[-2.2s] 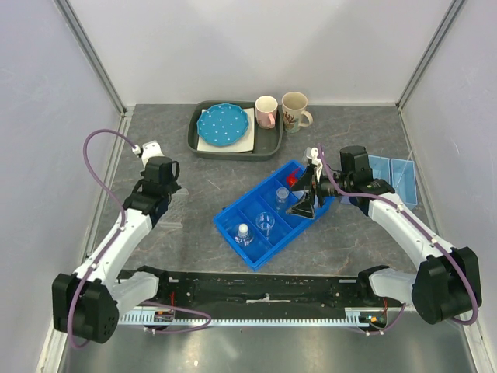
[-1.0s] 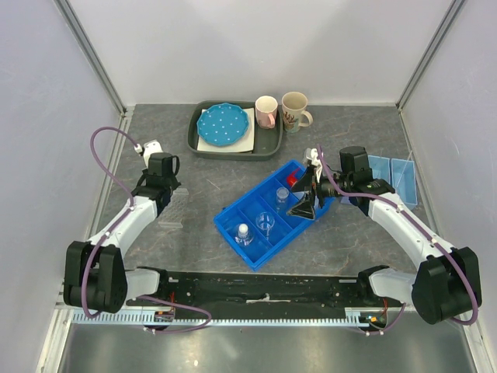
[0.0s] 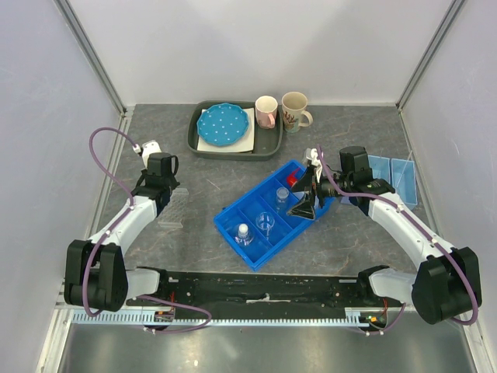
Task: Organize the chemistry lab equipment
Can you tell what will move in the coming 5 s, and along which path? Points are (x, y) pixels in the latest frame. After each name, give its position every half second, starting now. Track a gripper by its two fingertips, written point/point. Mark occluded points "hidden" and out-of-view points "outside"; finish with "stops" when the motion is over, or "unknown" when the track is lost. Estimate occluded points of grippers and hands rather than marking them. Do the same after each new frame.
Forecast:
blue-capped test tube: (224, 217) (224, 217) (224, 217) (224, 217) (224, 217) (224, 217) hidden (218, 213) (224, 199) (252, 187) (278, 187)
robot's left gripper: (165, 180)/(167, 179) (165, 182)/(168, 180) (163, 186)/(172, 183) (165, 180)/(182, 174) (203, 206)/(216, 204) (212, 215)/(223, 214) (214, 220)/(223, 220) (216, 218)/(218, 218) (216, 194)/(218, 194) (253, 187)/(255, 187) (279, 186)/(280, 186)
robot's right gripper: (287, 211)/(290, 190) (287, 211)/(290, 190) (287, 211)/(290, 190) (287, 212)/(291, 191) (289, 211)/(293, 189) (290, 211)/(294, 189) (290, 211)/(294, 190) (290, 211)/(294, 189) (290, 212)/(292, 191) (283, 207)/(286, 189) (279, 199)/(283, 186)

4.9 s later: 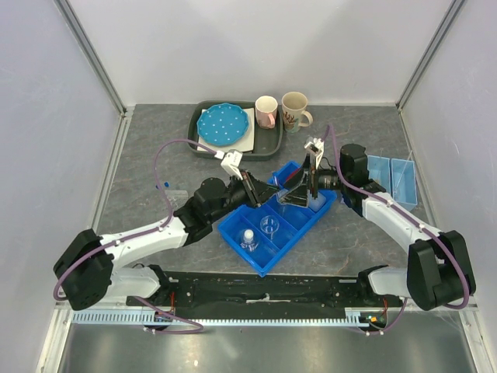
robot's left gripper: (278, 187)/(279, 187) (281, 182)/(282, 182) (267, 178)/(281, 178) (272, 180)/(281, 180) (277, 189)/(278, 189) (248, 191)/(248, 191) (172, 175)/(172, 175) (170, 182)/(170, 182) (172, 183)/(172, 183) (174, 188)/(175, 187) (168, 190)/(181, 186)
robot's right gripper: (279, 200)/(283, 186) (279, 195)/(280, 192) (279, 199)/(279, 197) (278, 206)/(278, 204) (279, 207)/(279, 205) (280, 216)/(282, 197) (283, 214)/(286, 193) stops

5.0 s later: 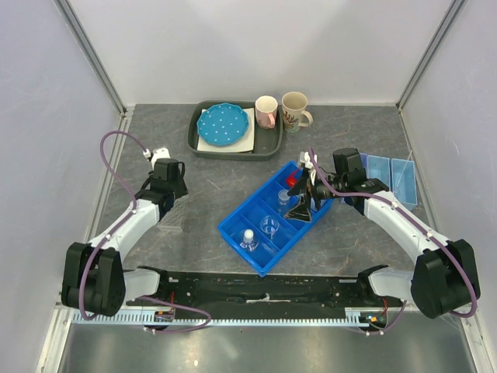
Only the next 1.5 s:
robot's left gripper: (169, 190)/(180, 186) (167, 175)/(191, 168) (164, 164)/(187, 165) (155, 176)/(179, 179)
robot's right gripper: (284, 215)/(287, 194) (301, 195)/(311, 174) (347, 139)/(378, 131) (369, 133)/(404, 132)

